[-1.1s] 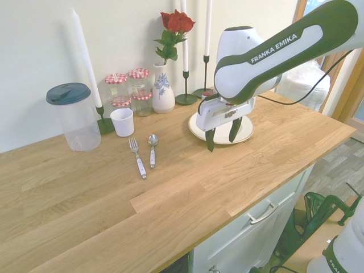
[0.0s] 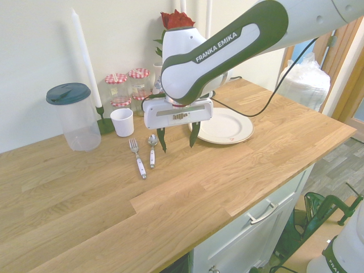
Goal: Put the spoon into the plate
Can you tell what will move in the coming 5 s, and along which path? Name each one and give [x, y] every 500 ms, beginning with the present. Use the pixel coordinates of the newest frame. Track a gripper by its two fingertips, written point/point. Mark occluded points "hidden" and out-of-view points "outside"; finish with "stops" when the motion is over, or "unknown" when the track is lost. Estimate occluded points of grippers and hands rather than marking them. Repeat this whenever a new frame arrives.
white-handled spoon: [152, 150] [152, 150] [152, 150] [152, 150] [154, 150] [156, 150] [175, 135] [199, 115] [220, 104] [228, 114] [224, 122]
robot gripper: [166, 153]/[191, 148] [153, 157]/[179, 151] [150, 158]/[175, 152] [150, 160]/[169, 156] [153, 161]/[163, 158] [155, 160]/[160, 159] [176, 144]/[180, 143] [202, 124]/[206, 122] [224, 112]/[228, 110] [231, 122]/[236, 120] [228, 130]/[232, 128]

